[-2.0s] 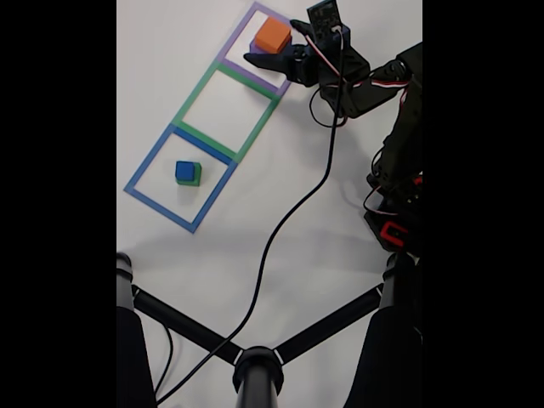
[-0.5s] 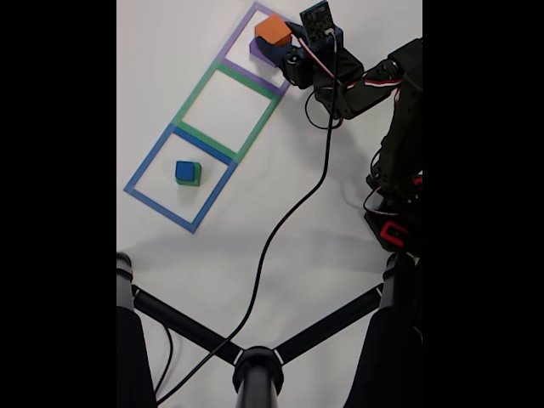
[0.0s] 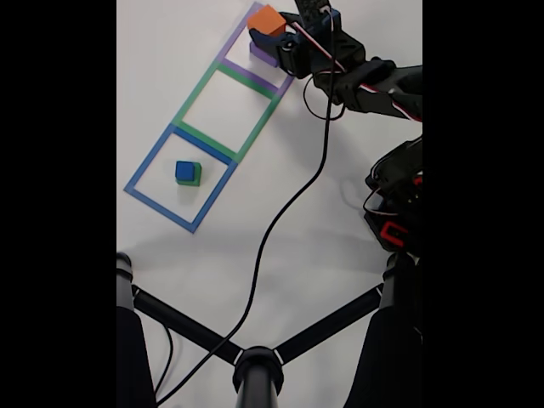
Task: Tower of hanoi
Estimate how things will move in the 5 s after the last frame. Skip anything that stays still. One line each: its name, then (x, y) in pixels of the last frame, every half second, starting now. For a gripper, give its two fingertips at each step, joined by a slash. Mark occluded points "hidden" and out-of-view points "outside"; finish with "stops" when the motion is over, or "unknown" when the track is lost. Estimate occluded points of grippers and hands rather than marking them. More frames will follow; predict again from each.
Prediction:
orange cube: (267, 24) (300, 25) (312, 43) (293, 75) (262, 98) (241, 105) (235, 107) (232, 109) stops
black robot gripper: (280, 13)/(250, 31) (314, 12)/(286, 34) (330, 21)/(295, 60) (305, 54)/(277, 93) (270, 81)/(247, 112) (249, 90)/(229, 118) (243, 94)/(223, 120) (239, 94)/(219, 122) (235, 89)/(211, 125) (238, 79)/(215, 113) (260, 86)/(252, 97)

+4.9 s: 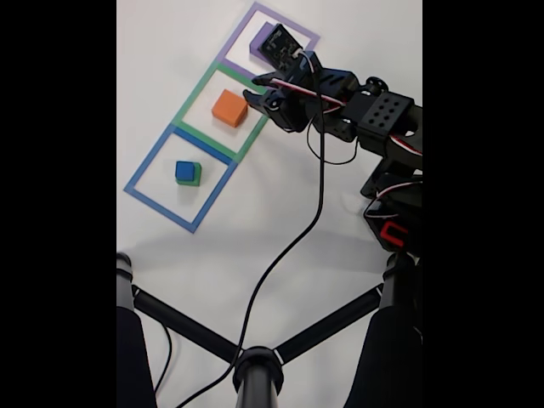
black robot gripper: (252, 81)/(244, 93) (289, 105)/(284, 116) (273, 118)/(266, 144) (256, 132)/(248, 172) (228, 145)/(219, 198) (216, 144)/(207, 200) (203, 145)/(194, 202) (191, 150)/(183, 204) (178, 155)/(172, 207) (177, 157)/(171, 199) (178, 158)/(173, 189)

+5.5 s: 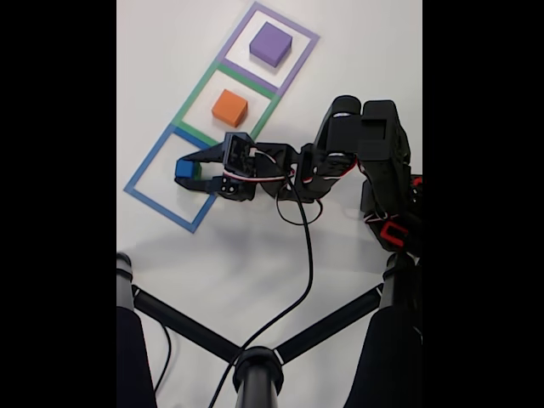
small blue cube: (185, 169) (199, 137) (213, 104) (244, 63) (290, 22) (297, 25) (290, 25) (280, 26) (278, 30) (277, 33) (277, 34)
black robot gripper: (179, 159)/(175, 179) (197, 125)/(189, 149) (214, 92)/(203, 119) (249, 51)/(232, 78) (299, 12)/(277, 35) (305, 17)/(283, 34) (297, 17)/(277, 30) (287, 18)/(267, 30) (285, 21)/(263, 34) (283, 22)/(254, 40) (287, 12)/(255, 31)

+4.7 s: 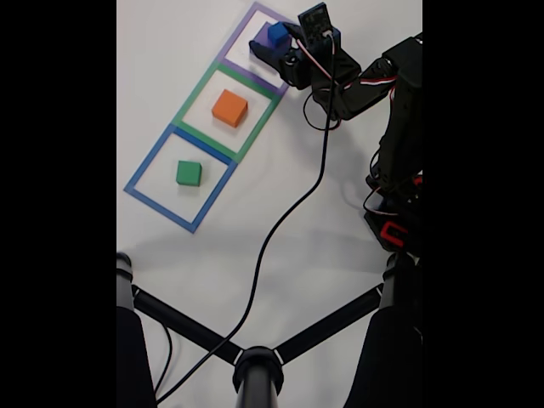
black robot gripper: (283, 22)/(250, 43) (289, 6)/(258, 24) (313, 7)/(296, 51) (292, 84)/(286, 102) (268, 113)/(262, 143) (243, 129)/(235, 181) (223, 141)/(214, 205) (211, 144)/(203, 206) (200, 146)/(193, 207) (193, 149)/(187, 200) (188, 152)/(182, 190)

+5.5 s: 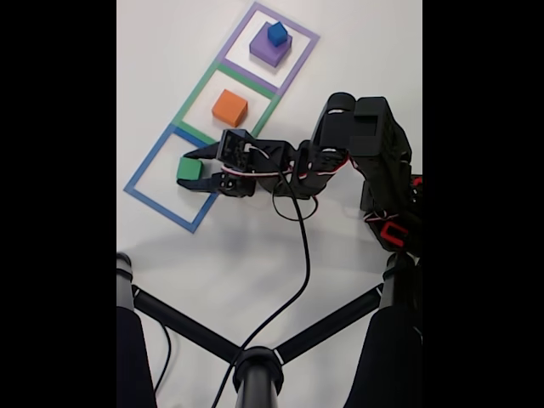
green cube: (190, 170) (185, 153) (195, 130) (231, 99) (267, 67) (246, 79) (233, 88) (229, 95) stops
black robot gripper: (184, 156)/(178, 181) (178, 137)/(171, 165) (191, 114)/(180, 143) (232, 81)/(215, 113) (272, 48)/(249, 83) (250, 63)/(231, 88) (234, 71)/(217, 94) (230, 80)/(213, 102) (233, 85)/(216, 105) (228, 83)/(210, 107) (236, 77)/(215, 108)

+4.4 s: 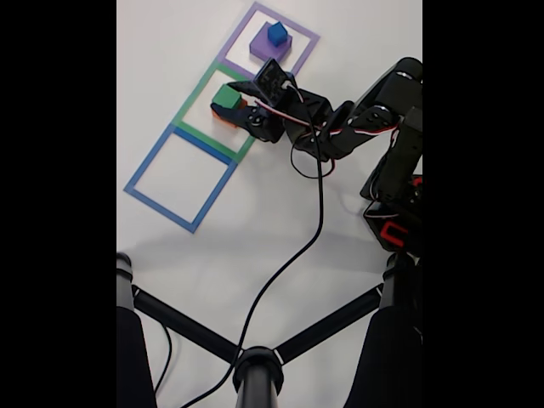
black robot gripper: (228, 83)/(212, 105) (228, 82)/(206, 116) (271, 55)/(253, 79) (314, 27)/(300, 43) (352, 2)/(340, 11) (341, 7)/(305, 30) (317, 20)/(273, 45) (307, 23)/(265, 47) (296, 23)/(260, 44) (290, 24)/(261, 40) (290, 23)/(270, 34)

